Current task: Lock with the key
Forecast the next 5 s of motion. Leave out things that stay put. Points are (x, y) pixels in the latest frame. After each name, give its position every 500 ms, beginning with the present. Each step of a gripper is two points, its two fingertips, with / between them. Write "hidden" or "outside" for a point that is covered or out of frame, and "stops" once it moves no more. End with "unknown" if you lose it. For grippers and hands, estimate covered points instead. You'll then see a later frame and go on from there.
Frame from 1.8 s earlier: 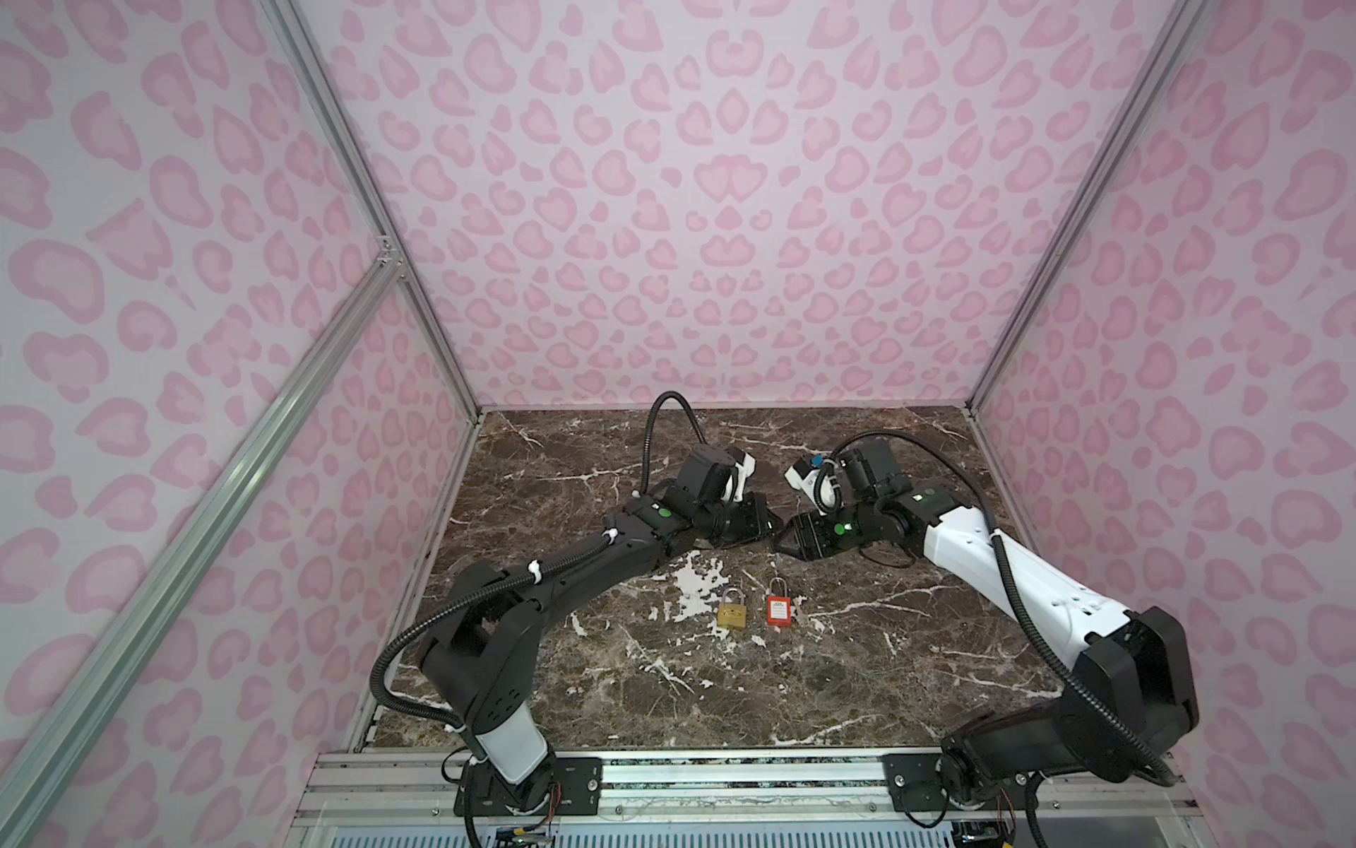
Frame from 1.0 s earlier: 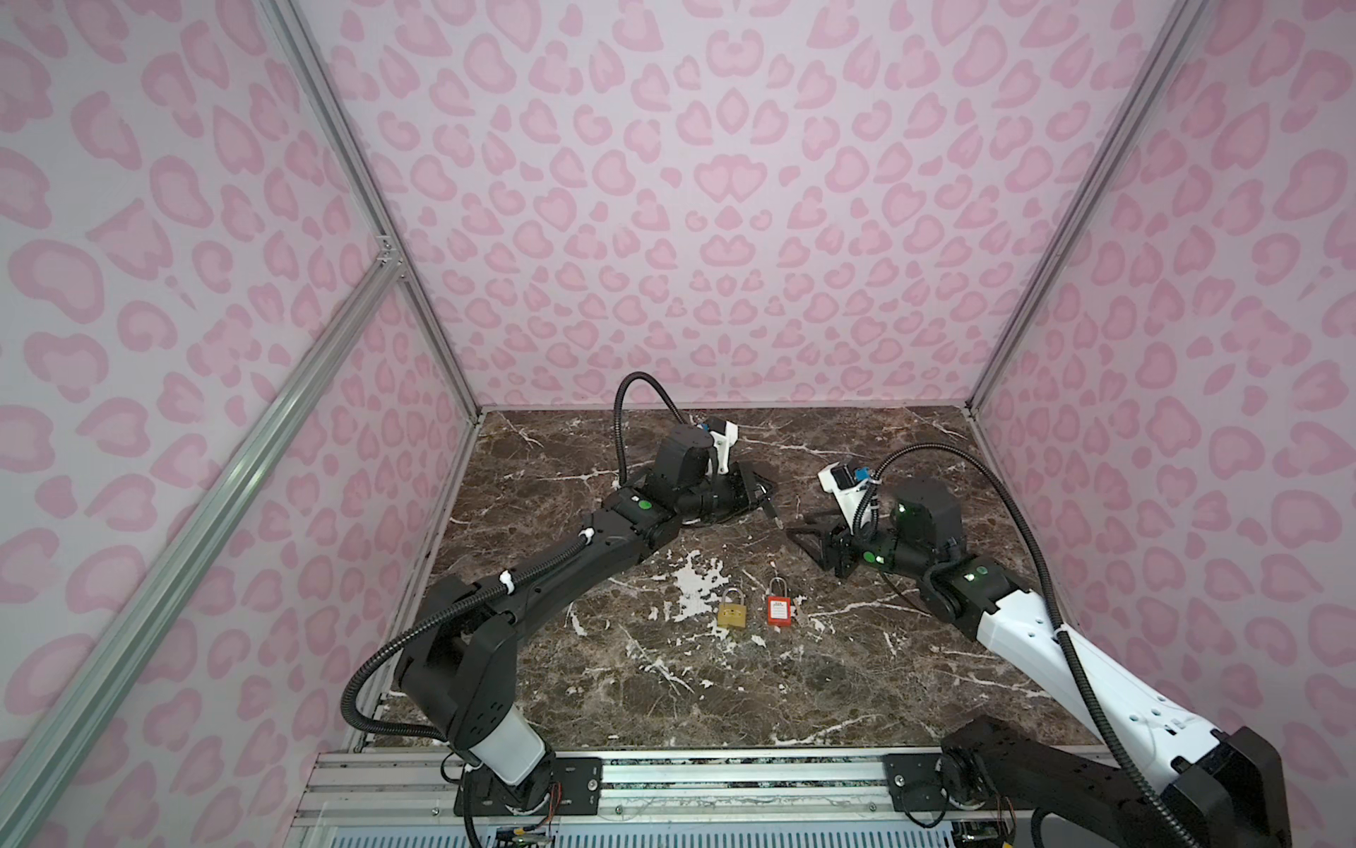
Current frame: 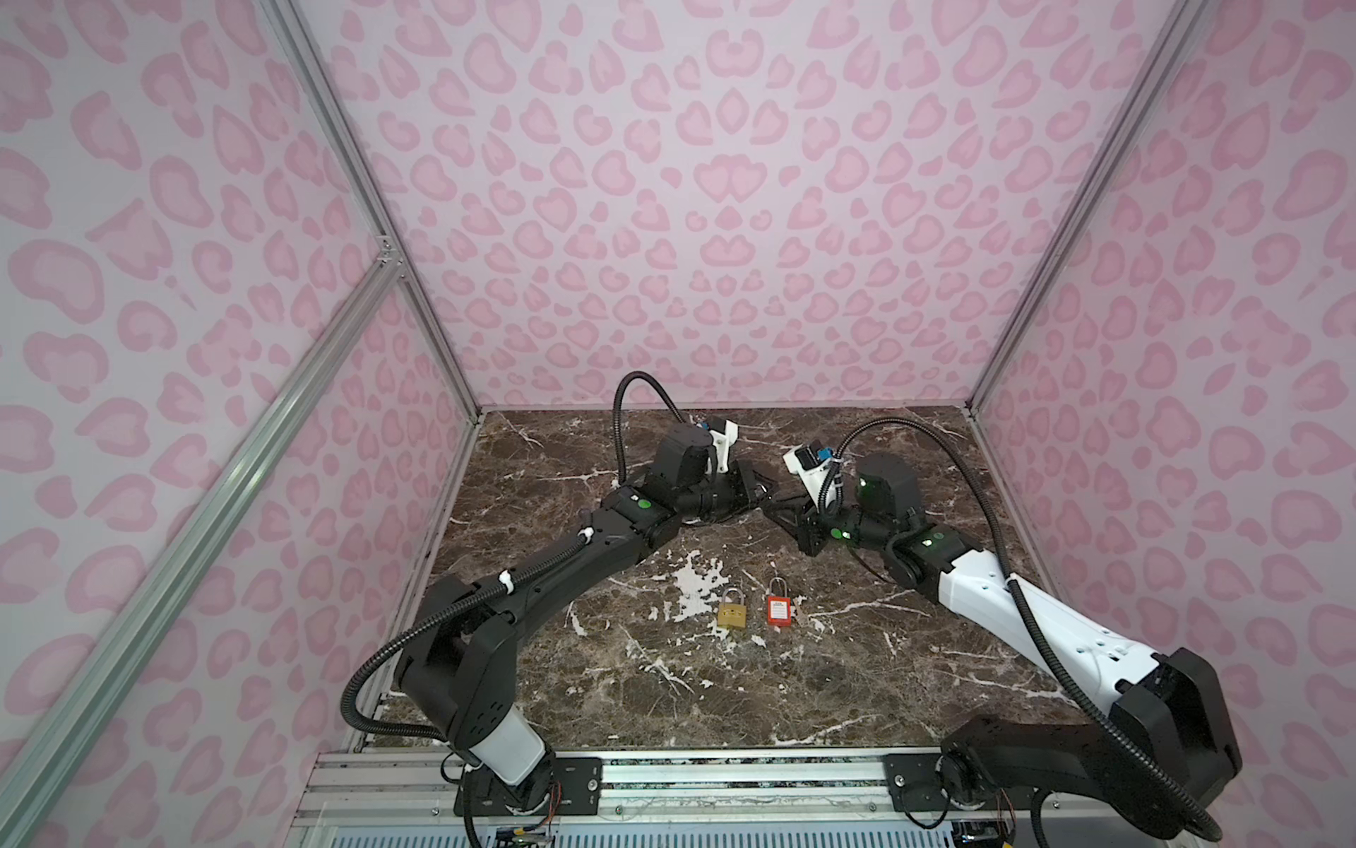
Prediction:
black padlock: (771, 505) (771, 507) (785, 507) (787, 536) (767, 555) stops
robot's left gripper: (778, 487)/(779, 486) (765, 489)/(782, 481) (752, 483)/(771, 477) (739, 493)/(759, 521) (737, 533)/(747, 564) (740, 545)/(743, 552) (741, 554)/(742, 556) (744, 555)/(745, 557) stops
robot's right gripper: (765, 510)/(769, 506) (767, 514)/(769, 512) (785, 513)/(787, 511) (793, 542)/(795, 538) (770, 561)/(771, 556) (760, 562)/(760, 557) stops

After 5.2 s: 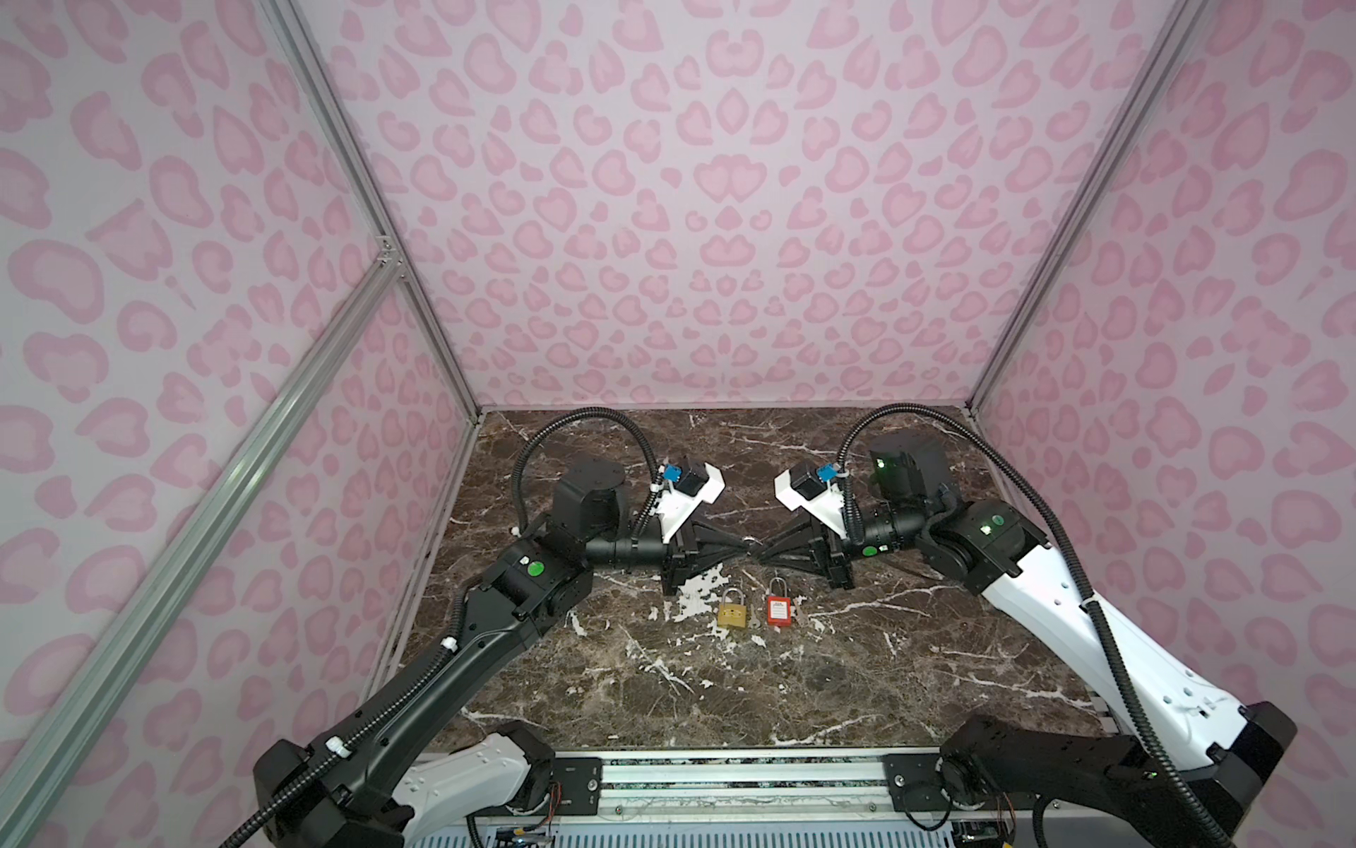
black padlock: (759, 549) (752, 547) (748, 549) (748, 551) (748, 551) (747, 547) (765, 565) (811, 593) (826, 614) stops
small key: hidden (773, 553) (771, 555) (769, 558) (772, 562) (791, 564) (829, 540) (884, 516) (906, 512) stops
robot's left gripper: (747, 546)/(747, 548) (740, 543)/(741, 545) (736, 545)/(737, 547) (736, 544)/(737, 546) (736, 544)/(737, 546) (733, 539)/(734, 541) (748, 552)/(749, 554) (811, 581)/(812, 583) (829, 612)/(830, 613) stops
robot's right gripper: (759, 556)/(759, 552) (764, 559)/(765, 538) (775, 556)/(776, 540) (768, 562)/(768, 561) (772, 563)/(772, 562) (789, 568)/(789, 567) (831, 535)/(832, 534) (899, 509)/(900, 509) (907, 515)/(908, 515) stops

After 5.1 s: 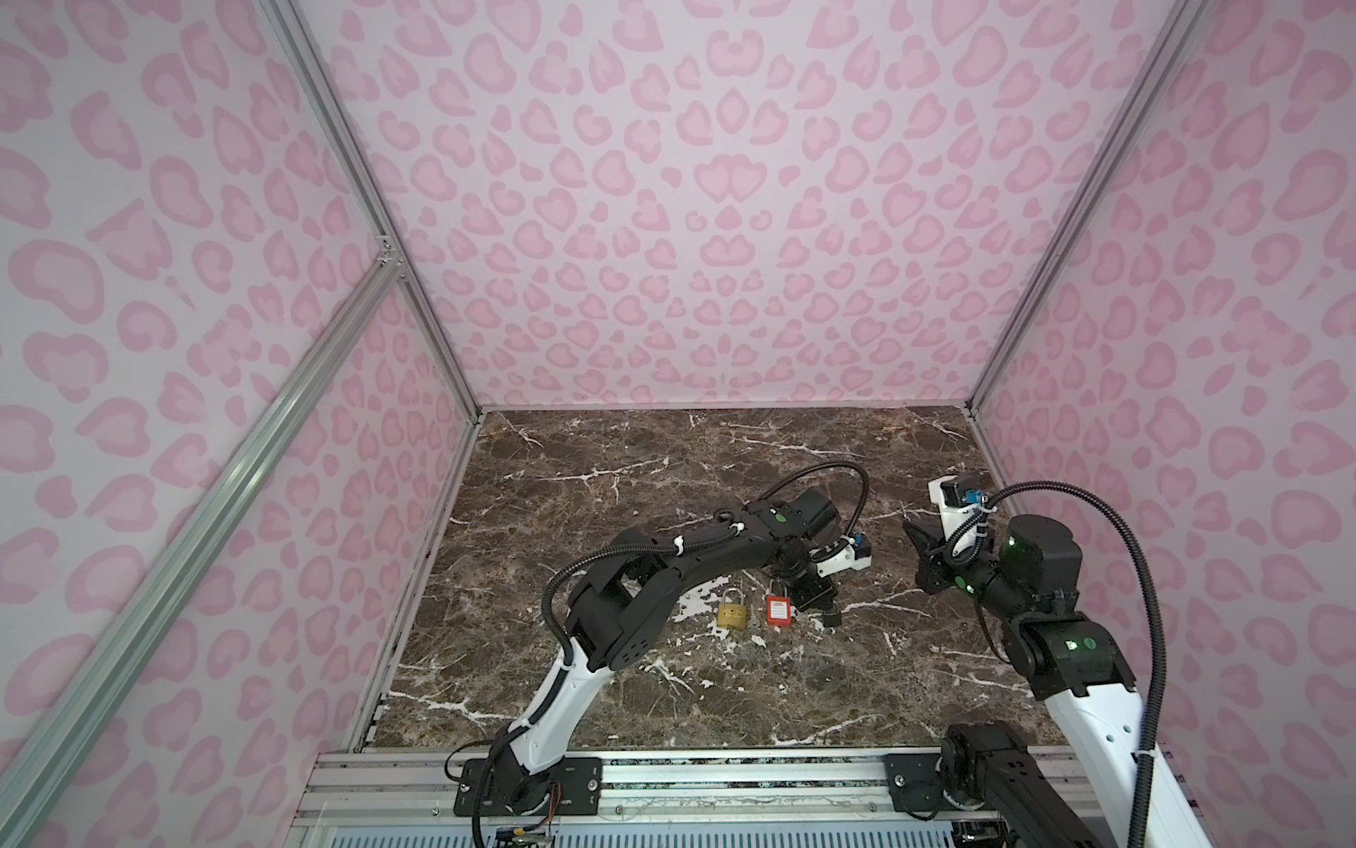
small key: (903, 522) (903, 526) (900, 534) (891, 549) (859, 590) (842, 601) (835, 608) (835, 615) stops
robot's left gripper: (827, 605)/(828, 607) (821, 597)/(824, 603) (822, 590)/(828, 599) (798, 544)/(806, 556) (794, 537)/(803, 548) (781, 558)/(790, 569) (780, 561)/(790, 571) (781, 561)/(790, 571) (780, 560)/(790, 570) (776, 558)/(789, 570) (704, 521)/(748, 550)
robot's right gripper: (905, 524)/(905, 523) (904, 527)/(905, 527) (904, 532)/(905, 532) (893, 549)/(894, 549) (861, 594)/(861, 594) (839, 600)/(840, 600) (836, 607)/(836, 608) (836, 614)/(837, 614) (835, 616)/(843, 624) (838, 607)/(852, 621) (858, 550)/(903, 567)

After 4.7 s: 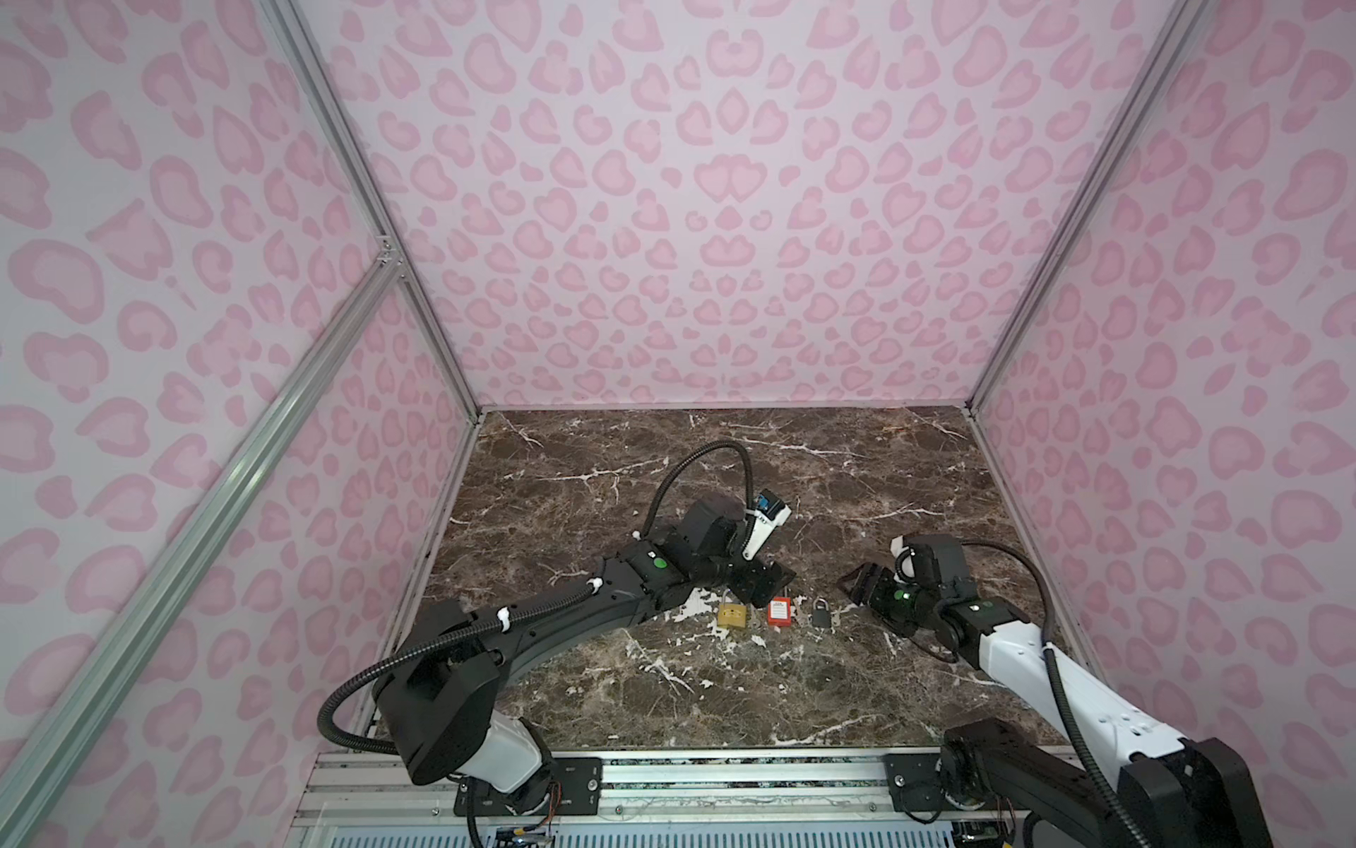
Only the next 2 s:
robot's left gripper: (761, 545)/(793, 575) (627, 505)/(679, 519) (480, 555)/(534, 533) (502, 539)/(554, 527) (515, 520)/(565, 513)
robot's right gripper: (838, 583)/(865, 604) (873, 549)/(924, 560) (935, 537)/(991, 559) (930, 524)/(984, 544) (913, 514)/(967, 527)

